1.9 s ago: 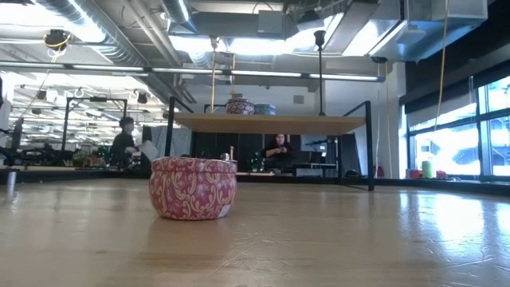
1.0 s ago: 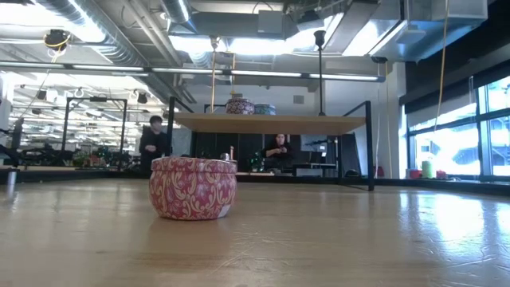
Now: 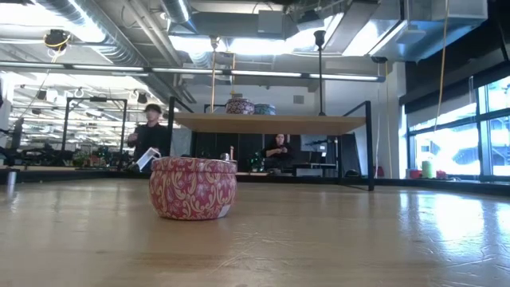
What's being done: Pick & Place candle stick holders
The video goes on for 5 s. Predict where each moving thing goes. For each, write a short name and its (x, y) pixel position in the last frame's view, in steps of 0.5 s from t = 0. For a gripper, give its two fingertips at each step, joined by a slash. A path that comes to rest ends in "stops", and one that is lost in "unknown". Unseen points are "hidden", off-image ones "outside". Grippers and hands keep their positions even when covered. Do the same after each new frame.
gold candlestick holder: hidden (287, 1) (262, 5) (206, 16) (204, 33) (208, 49) (205, 53) (207, 59) (213, 65) stops
robot's left gripper: outside outside outside (207, 16)/(208, 15) (208, 43)/(208, 42) (210, 64)/(210, 64) (207, 69)/(207, 69) (207, 74)/(207, 74) (215, 83)/(215, 83) (211, 81)/(212, 81) (211, 83)/(211, 83)

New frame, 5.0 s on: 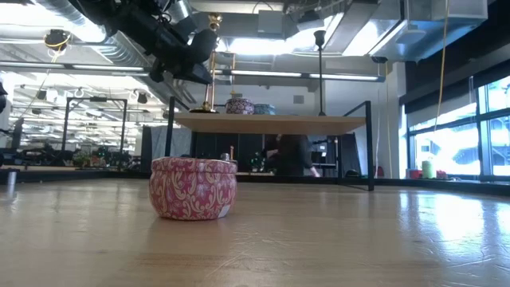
robot's left gripper: (211, 83)/(211, 83) (209, 84)/(211, 83) (203, 78)/(207, 77) (189, 60)/(195, 56) (184, 12)/(187, 1) (188, 3)/outside outside outside outside (218, 26)/(219, 26) (201, 63)/(201, 63)

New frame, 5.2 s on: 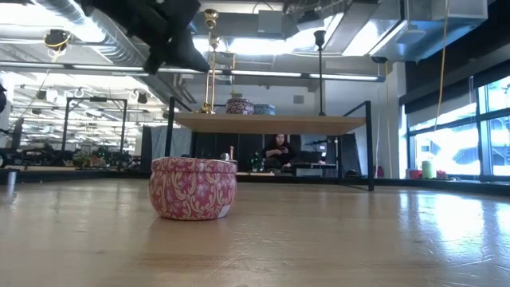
robot's left gripper: (208, 70)/(208, 70) (215, 97)/(215, 97) (211, 101)/(211, 101) (211, 102)/(211, 102) (210, 103)/(210, 103) (217, 91)/(217, 91) (216, 40)/(216, 40) outside outside (204, 13)/outside (186, 124)/(223, 97)

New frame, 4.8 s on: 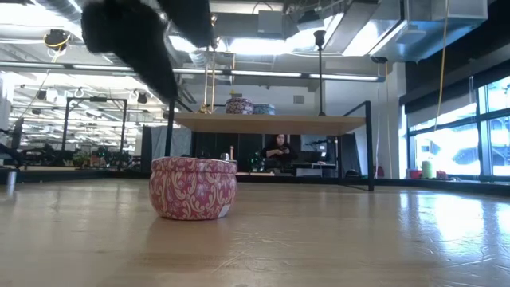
pink patterned candle tin: (193, 188) (193, 188) (193, 188) (194, 188) (193, 188) (198, 187) (246, 27) hidden hidden hidden hidden
robot's left gripper: (171, 91)/(198, 47) (185, 147)/(225, 128) (169, 154)/(204, 135) (171, 179)/(207, 167) (173, 191)/(206, 185) (178, 200)/(205, 199) (234, 64)/(259, 42) outside outside outside outside

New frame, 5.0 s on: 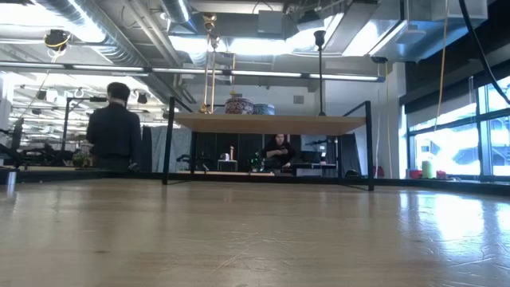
pink patterned candle tin: hidden hidden hidden hidden hidden hidden (316, 58) (310, 66) (288, 69) (282, 86) (278, 91)
robot's left gripper: outside outside outside outside outside (131, 6)/outside (134, 24)/(159, 2) (131, 22)/(156, 3) (110, 16)/outside (101, 15)/outside (100, 15)/outside
robot's right gripper: outside outside outside outside outside outside (310, 50)/(316, 68) (306, 63)/(313, 79) (279, 64)/(288, 79) (287, 82)/(293, 95) (285, 89)/(291, 102)

